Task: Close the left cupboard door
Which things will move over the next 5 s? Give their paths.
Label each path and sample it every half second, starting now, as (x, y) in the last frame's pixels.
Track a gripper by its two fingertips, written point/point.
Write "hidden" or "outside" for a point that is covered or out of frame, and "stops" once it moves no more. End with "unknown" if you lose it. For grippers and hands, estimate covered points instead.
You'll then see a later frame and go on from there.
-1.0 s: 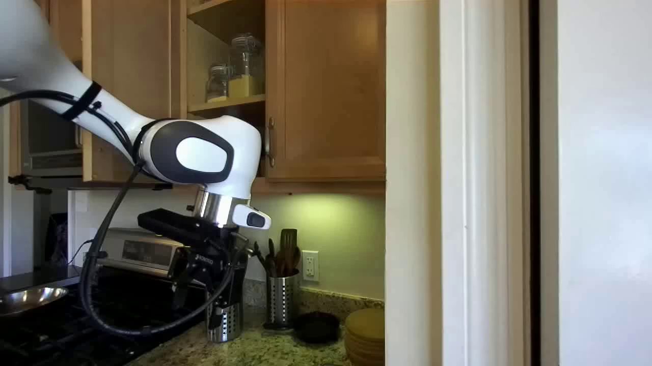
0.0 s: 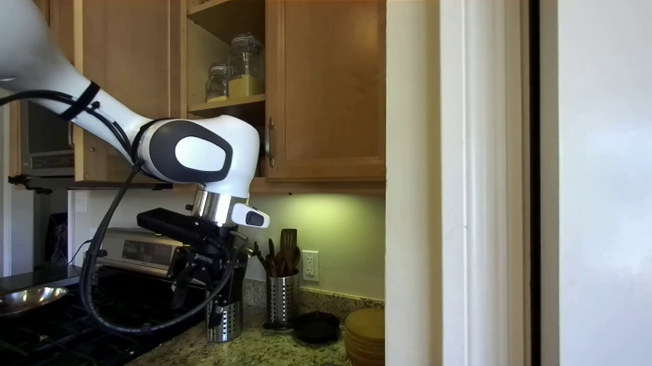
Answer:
gripper: (213, 326)/(178, 309) (217, 310)/(183, 294) (209, 292)/(174, 278) (206, 292)/(171, 279) (206, 292)/(171, 279) (198, 263)/(161, 255) (169, 234)/(127, 229) (161, 204)/(117, 202) (153, 185)/(106, 184) (135, 168)/(85, 165) (114, 147)/(60, 145)

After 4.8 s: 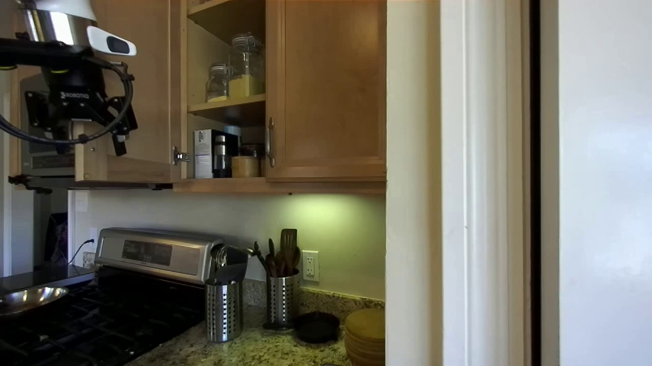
wooden cupboard door with metal handle: (126, 89) (126, 89) (128, 89) (146, 89) (165, 89) (195, 89) (205, 89) (209, 89) (212, 89) stops
gripper: (122, 155)/(69, 153) (107, 141)/(53, 137) (123, 146)/(74, 142) (148, 143)/(103, 144) (196, 138)/(157, 146) (247, 137)/(215, 151) (255, 156)/(224, 171) (236, 171)/(200, 186) (201, 177)/(164, 182) (191, 189)/(160, 190) (183, 227)/(149, 225)

